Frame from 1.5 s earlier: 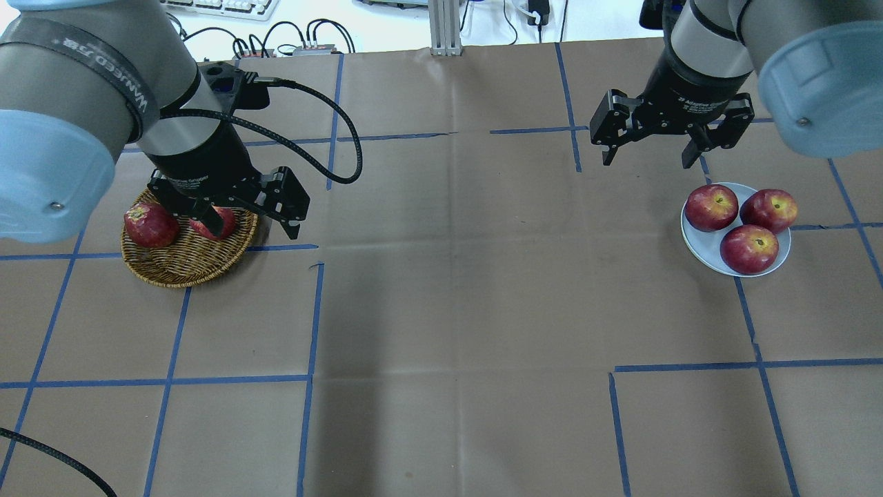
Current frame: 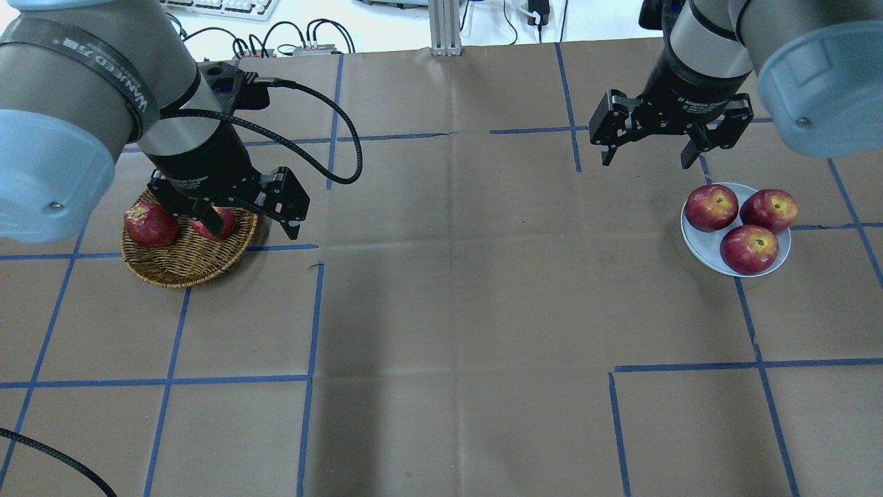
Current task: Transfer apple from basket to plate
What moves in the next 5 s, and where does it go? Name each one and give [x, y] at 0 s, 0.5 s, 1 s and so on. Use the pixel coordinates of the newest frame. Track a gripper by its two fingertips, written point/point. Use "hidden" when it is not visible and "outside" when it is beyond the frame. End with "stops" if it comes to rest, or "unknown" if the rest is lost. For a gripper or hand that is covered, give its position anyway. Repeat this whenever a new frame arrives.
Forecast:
red-yellow apple: [211, 218] [211, 218] [211, 218] [211, 218] [211, 218] [211, 218] [211, 218] [205, 215] [261, 207] [327, 212] [403, 238]
robot's left gripper: [223, 230]/[292, 233] [214, 236]/[284, 237] [160, 222]/[233, 221] [172, 196]/[236, 195] [178, 173]/[232, 178] [181, 196]/[226, 201] [192, 217]/[234, 220] [196, 216]/[223, 219] [227, 201]/[256, 201] [333, 220]/[363, 215] [409, 248]/[436, 240]

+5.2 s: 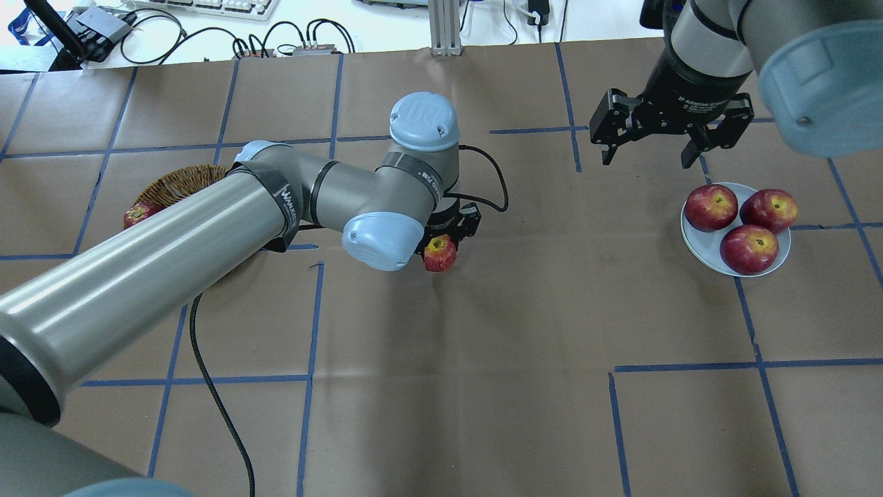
red-yellow apple: [439, 251] [447, 254] [455, 257] [455, 257] [455, 257] [455, 257] [455, 257] [455, 257] [455, 257] [455, 257] [465, 253]
robot's left gripper: [422, 255]/[450, 246] [438, 261]/[465, 252] [438, 261]/[472, 250] [419, 241]/[469, 228] [333, 217]/[394, 207] [245, 216]/[319, 212] [219, 218]/[293, 213] [199, 223]/[270, 222] [205, 240]/[274, 239] stops
robot's right gripper: [608, 158]/[681, 162] [609, 158]/[681, 162] [609, 158]/[682, 162] [611, 158]/[683, 162] [607, 159]/[680, 163] [585, 152]/[655, 157] [493, 157]/[555, 162] [441, 196]/[496, 198] [436, 233]/[486, 235] [432, 250]/[480, 251] [441, 252]/[473, 253]

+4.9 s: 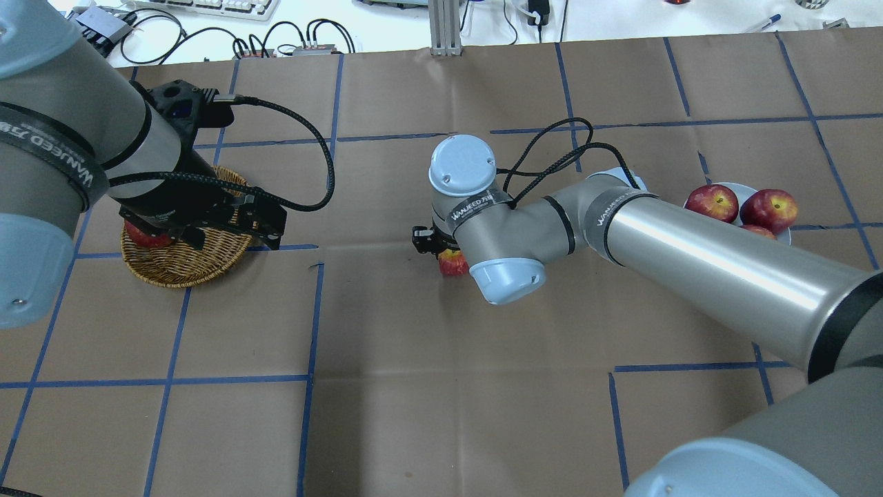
red-yellow apple: [455, 257] [541, 226] [627, 195] [714, 179] [766, 199] [770, 207] [771, 208] [771, 208] [767, 207] [762, 205] [760, 204]
robot's right gripper: [439, 252]/[474, 253] [448, 232]/[476, 234] [538, 189]/[570, 188] [701, 182]/[733, 177] [741, 202]/[770, 195] [753, 215]/[780, 208] [753, 212]/[780, 206] [751, 209]/[778, 203] [742, 206]/[772, 199] [739, 198]/[789, 187] [729, 166]/[785, 150]

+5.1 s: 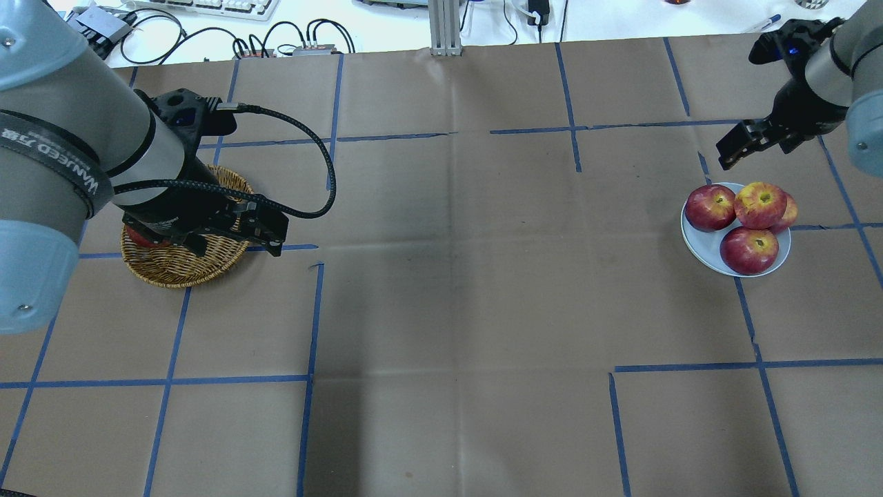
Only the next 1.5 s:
robot's right gripper: [725, 160]/[782, 145] [665, 161]/[734, 155] [626, 178]/[700, 175] [627, 174]/[703, 171]

